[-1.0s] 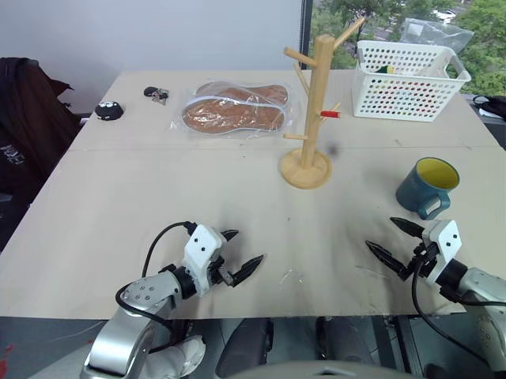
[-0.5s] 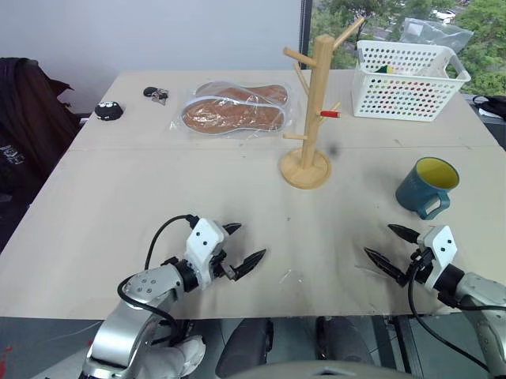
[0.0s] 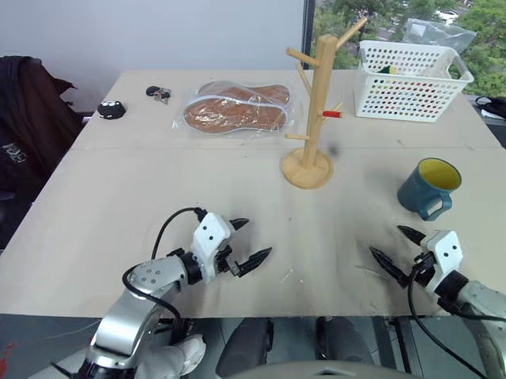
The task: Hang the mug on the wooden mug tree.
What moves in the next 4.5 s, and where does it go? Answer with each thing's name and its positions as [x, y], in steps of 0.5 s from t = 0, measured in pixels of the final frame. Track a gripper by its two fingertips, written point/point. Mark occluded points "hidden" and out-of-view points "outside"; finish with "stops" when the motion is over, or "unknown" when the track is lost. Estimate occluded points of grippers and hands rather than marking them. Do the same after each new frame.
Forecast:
teal mug with yellow interior: [429, 187] [424, 185] [421, 183] [421, 183] [421, 183] [410, 183] [367, 155] [331, 139] [330, 134] [332, 141]
left gripper: [250, 220]/[273, 247] [285, 207]/[298, 243] [308, 196]/[316, 236] [309, 179]/[323, 218] [309, 180]/[324, 218] [301, 179]/[318, 215] [270, 163]/[299, 191] [248, 147]/[281, 172] [248, 140]/[281, 165] [251, 139]/[283, 164]
right gripper: [369, 246]/[397, 226] [401, 221]/[436, 217] [419, 205]/[456, 210] [421, 201]/[449, 206] [432, 199]/[443, 198] [431, 187]/[438, 184] [389, 139]/[393, 133] [349, 115]/[351, 108] [342, 112]/[348, 94] [334, 123]/[348, 82]

